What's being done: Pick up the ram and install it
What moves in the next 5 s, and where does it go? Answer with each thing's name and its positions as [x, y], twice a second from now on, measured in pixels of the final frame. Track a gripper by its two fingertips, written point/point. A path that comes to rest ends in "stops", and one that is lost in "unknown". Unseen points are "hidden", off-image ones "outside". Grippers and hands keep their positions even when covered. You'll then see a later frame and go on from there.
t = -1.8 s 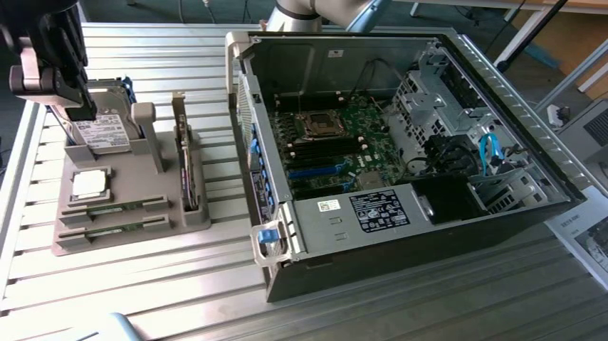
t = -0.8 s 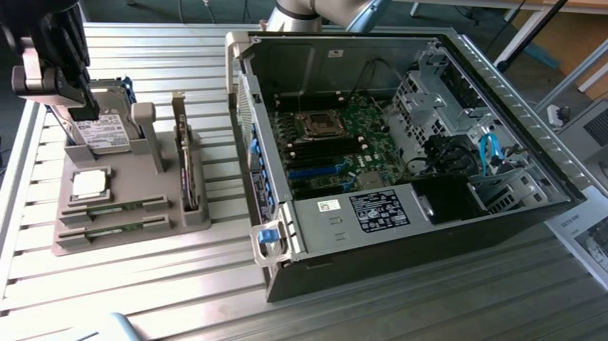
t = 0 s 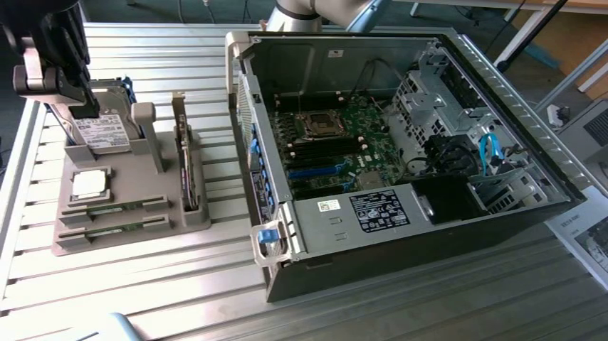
black two-finger gripper: [86, 117]/[89, 104] [86, 117]/[89, 104] [86, 118]/[89, 105] [86, 120]/[88, 107] [85, 121]/[88, 108] [85, 122]/[88, 109] [86, 124]/[89, 111] [86, 126]/[89, 113] [87, 129]/[90, 116] [88, 132]/[91, 119] [93, 141]/[95, 127]

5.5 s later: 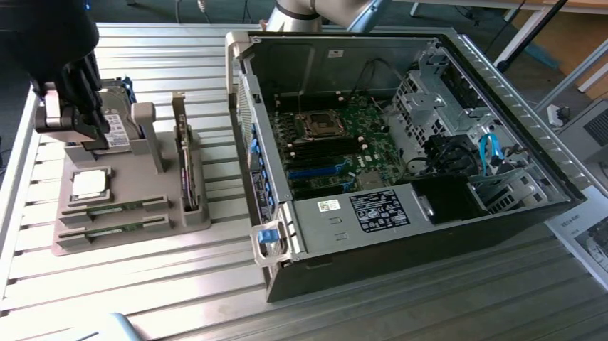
black two-finger gripper: [97, 149]/[99, 135] [100, 155]/[102, 141] [103, 161]/[105, 148] [105, 166]/[107, 153] [107, 170]/[108, 157] [110, 175]/[111, 162] [112, 179]/[112, 165] [114, 182]/[114, 169] [115, 185]/[115, 172] stops

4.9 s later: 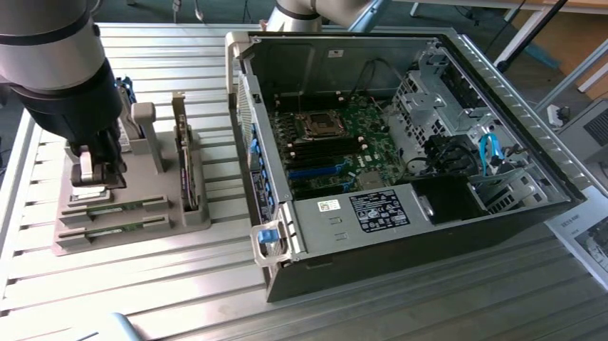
black two-finger gripper: [116, 188]/[116, 174] [116, 191]/[116, 177] [116, 194]/[116, 180] [116, 197]/[116, 184] [116, 200]/[116, 187] [117, 204]/[117, 191] [117, 207]/[117, 194] [118, 209]/[118, 195] [118, 210]/[118, 197] stops

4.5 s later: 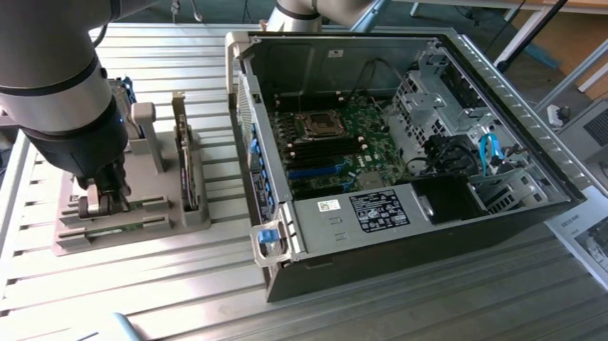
black two-finger gripper: [119, 212]/[119, 199] [119, 213]/[119, 200] [120, 215]/[120, 201] [121, 216]/[121, 202] [121, 217]/[121, 204] [121, 219]/[121, 206] [121, 220]/[121, 207] [122, 224]/[122, 211] [123, 227]/[122, 215] stops

